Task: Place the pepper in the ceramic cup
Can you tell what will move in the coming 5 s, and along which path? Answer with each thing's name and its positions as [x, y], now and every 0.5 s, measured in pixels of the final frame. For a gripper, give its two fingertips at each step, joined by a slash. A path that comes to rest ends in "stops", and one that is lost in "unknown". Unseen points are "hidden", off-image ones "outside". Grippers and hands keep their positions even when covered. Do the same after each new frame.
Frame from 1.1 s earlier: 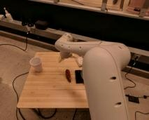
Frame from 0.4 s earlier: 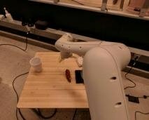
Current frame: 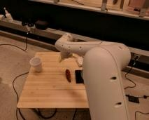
red pepper: [68, 76] [68, 76] [68, 76] [68, 76] [68, 76] [68, 76] [68, 76] [68, 76] [68, 76] [63, 73] [55, 68]
robot's right gripper: [75, 59]/[61, 63] [75, 59]/[61, 63] [75, 59]/[61, 63] [75, 64]/[61, 67] [76, 68]/[63, 72] [77, 71]/[64, 74] [76, 71]/[64, 75] [74, 72]/[63, 76] [70, 75]/[65, 77] [67, 75]/[65, 76] [56, 69]/[54, 70]

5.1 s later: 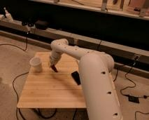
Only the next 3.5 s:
red pepper: [53, 67] [47, 58] [44, 55] [42, 55] [40, 56] [37, 55] [34, 55] [34, 55]
robot's right gripper: [53, 66]/[50, 67] [47, 58]/[44, 58] [44, 55]/[42, 55] [42, 56]/[40, 57] [41, 56]/[38, 57] [37, 56]/[34, 56] [38, 53]/[28, 54] [38, 53]/[27, 54]

